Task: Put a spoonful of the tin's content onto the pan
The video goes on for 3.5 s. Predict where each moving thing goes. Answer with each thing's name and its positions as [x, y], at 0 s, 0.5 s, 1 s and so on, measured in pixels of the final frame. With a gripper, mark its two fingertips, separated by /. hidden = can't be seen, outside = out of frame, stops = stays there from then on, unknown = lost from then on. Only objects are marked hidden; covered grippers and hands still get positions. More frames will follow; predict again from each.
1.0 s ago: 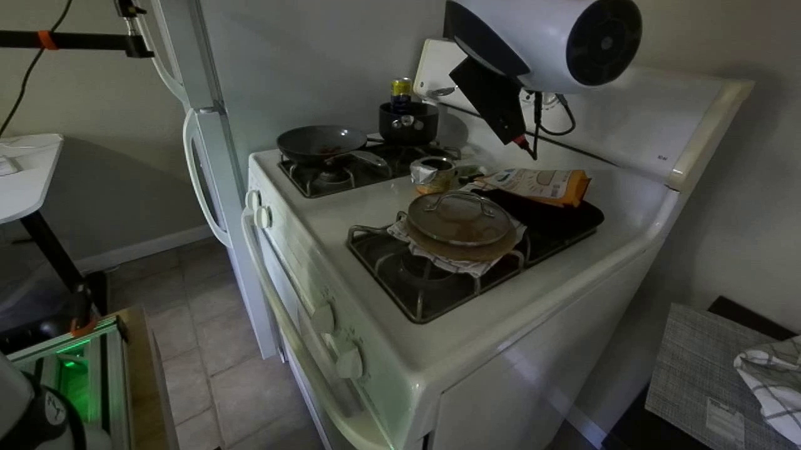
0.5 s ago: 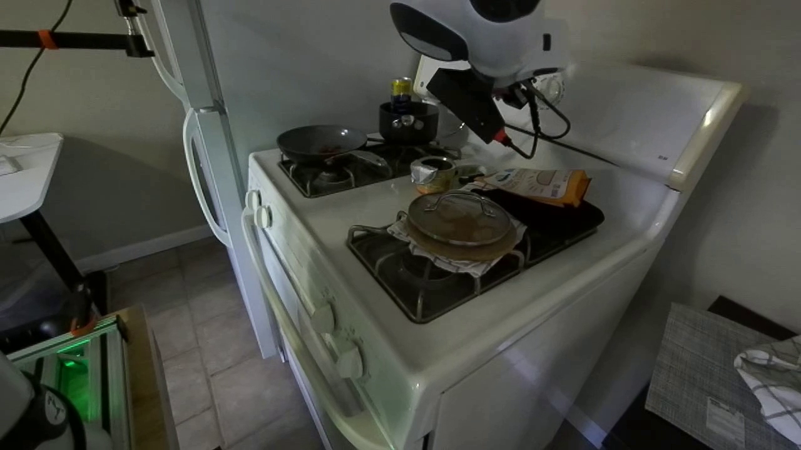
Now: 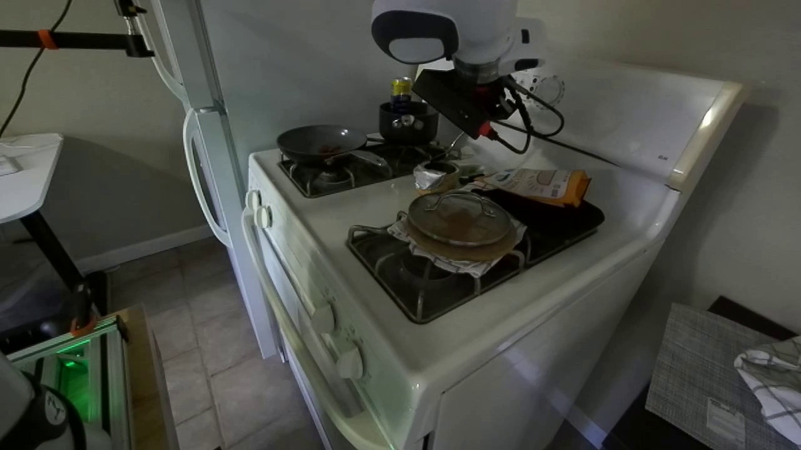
metal spoon: [452, 144] [456, 141] [456, 138] [460, 143] [466, 149] [447, 154] [454, 160] [457, 160]
gripper: [486, 119]/[483, 117] [492, 110]/[490, 108] [493, 115]/[491, 113] [492, 118]/[489, 116] [491, 125]/[488, 124] [471, 131]/[468, 129] [487, 136]/[466, 121] [503, 117]/[468, 91]

